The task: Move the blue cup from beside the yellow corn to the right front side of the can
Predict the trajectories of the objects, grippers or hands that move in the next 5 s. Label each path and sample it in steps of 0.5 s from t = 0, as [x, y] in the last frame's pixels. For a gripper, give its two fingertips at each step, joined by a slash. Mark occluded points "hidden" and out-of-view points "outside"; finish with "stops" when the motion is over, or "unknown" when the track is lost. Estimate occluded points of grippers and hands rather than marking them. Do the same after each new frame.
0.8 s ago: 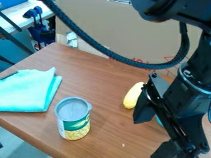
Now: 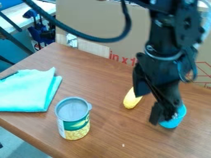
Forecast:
blue plastic cup: [170, 113] [170, 113] [170, 113] [170, 113] [170, 113] [170, 113] [167, 111] [165, 110] [159, 112] [144, 122] [113, 150]
black robot gripper: [137, 97]/[153, 124] [142, 99]/[158, 123] [148, 101]/[163, 122] [153, 103]/[168, 121] [158, 106]/[174, 124] [163, 110]/[179, 127] [166, 112]/[175, 123] [168, 114]/[172, 120] [163, 116]/[166, 122] [148, 128]/[153, 134] [118, 157]/[122, 157]

